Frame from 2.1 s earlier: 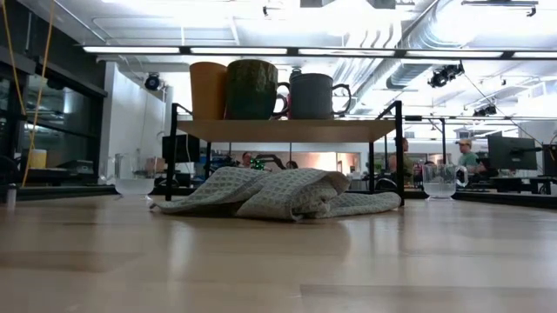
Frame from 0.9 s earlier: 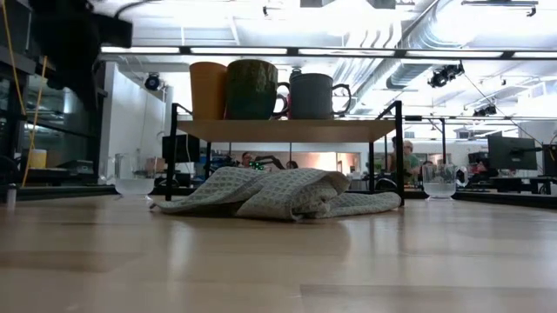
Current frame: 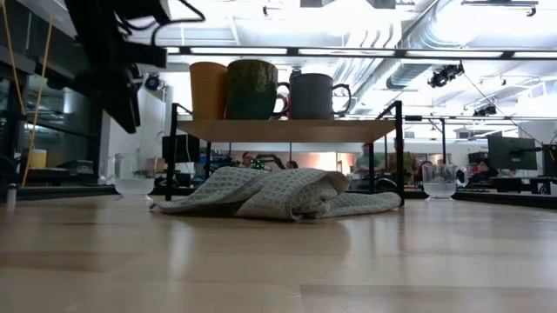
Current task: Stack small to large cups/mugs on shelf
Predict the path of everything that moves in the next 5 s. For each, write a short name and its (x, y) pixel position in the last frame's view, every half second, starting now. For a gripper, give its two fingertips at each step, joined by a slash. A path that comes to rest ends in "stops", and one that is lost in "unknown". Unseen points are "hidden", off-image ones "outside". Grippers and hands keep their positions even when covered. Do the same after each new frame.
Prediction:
clear glass mug: (132, 176) (132, 176) (132, 176) (127, 173) (120, 170) (123, 149) (143, 96) (169, 37) hidden hidden hidden
robot's left gripper: (139, 128)/(135, 135) (133, 152)/(128, 160) (137, 157)/(133, 164) (134, 160)/(133, 161) (127, 161)/(127, 161) (124, 139)/(124, 139) (129, 78)/(129, 78) outside outside outside outside

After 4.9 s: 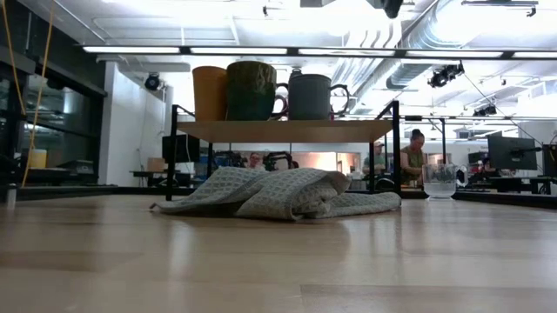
robot's right gripper: outside outside outside outside outside outside outside outside outside (399, 3)/(399, 3) outside

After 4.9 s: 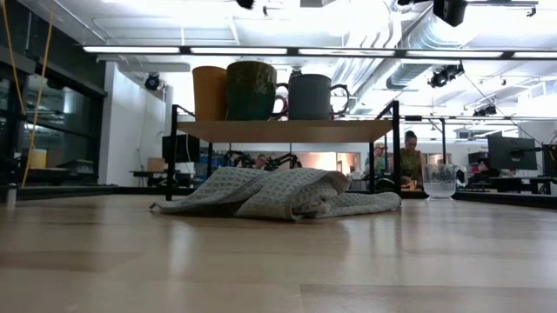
clear glass mug: (370, 14) (372, 10) (372, 9) (372, 9) (371, 9) (370, 9) (369, 10) (366, 13) (361, 17) stops
robot's left gripper: outside outside outside outside outside outside outside (345, 2)/(345, 2) (341, 5)/(341, 5) (338, 10)/(338, 10) (338, 10)/(338, 10)
robot's right gripper: (399, 2)/(399, 2) outside outside outside outside outside outside outside outside outside outside

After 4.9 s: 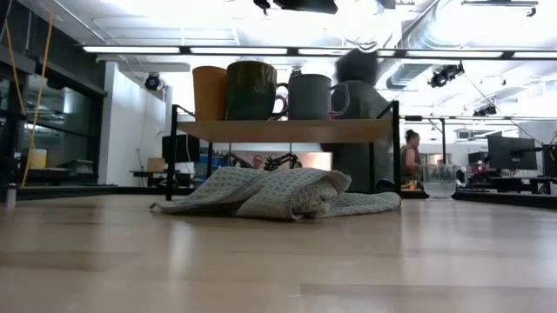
clear glass mug: (359, 21) (359, 22) (360, 23) (361, 23) (357, 23) (362, 23) (373, 19) (383, 20) (377, 45) (356, 71) (346, 96)
robot's left gripper: (338, 10)/(338, 10) (338, 10)/(338, 10) (339, 10)/(341, 9) (333, 9)/(349, 8) (309, 8)/(323, 7) outside outside outside stops
robot's right gripper: outside outside outside outside outside outside outside outside (401, 31)/(401, 31) (371, 64)/(371, 64) (360, 94)/(360, 94)

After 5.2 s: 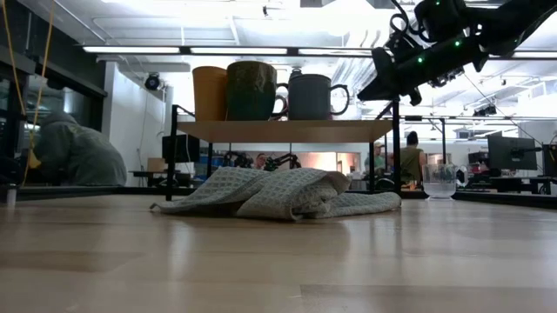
robot's right gripper: (358, 97)/(358, 97) (360, 103)/(361, 104) (359, 103)/(363, 105) (367, 96)/(374, 101) (397, 37)/(400, 49) outside outside outside outside (408, 76)/(422, 77) (419, 137)/(434, 137)

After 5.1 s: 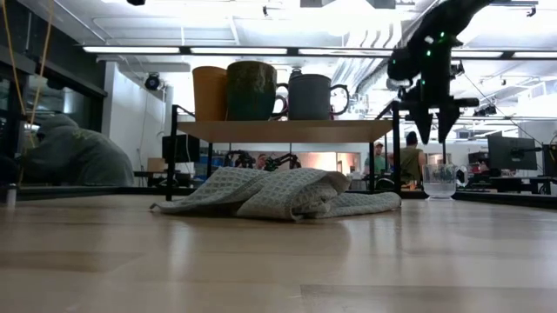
clear glass mug: (442, 181) (442, 181) (442, 181) (451, 181) (446, 159) (440, 95) hidden hidden hidden hidden hidden
robot's right gripper: (423, 143)/(438, 142) (428, 162)/(440, 160) (428, 174)/(440, 171) (438, 174)/(441, 172) (433, 152)/(433, 152) (427, 90)/(427, 90) (403, 26)/(403, 26) outside outside outside outside

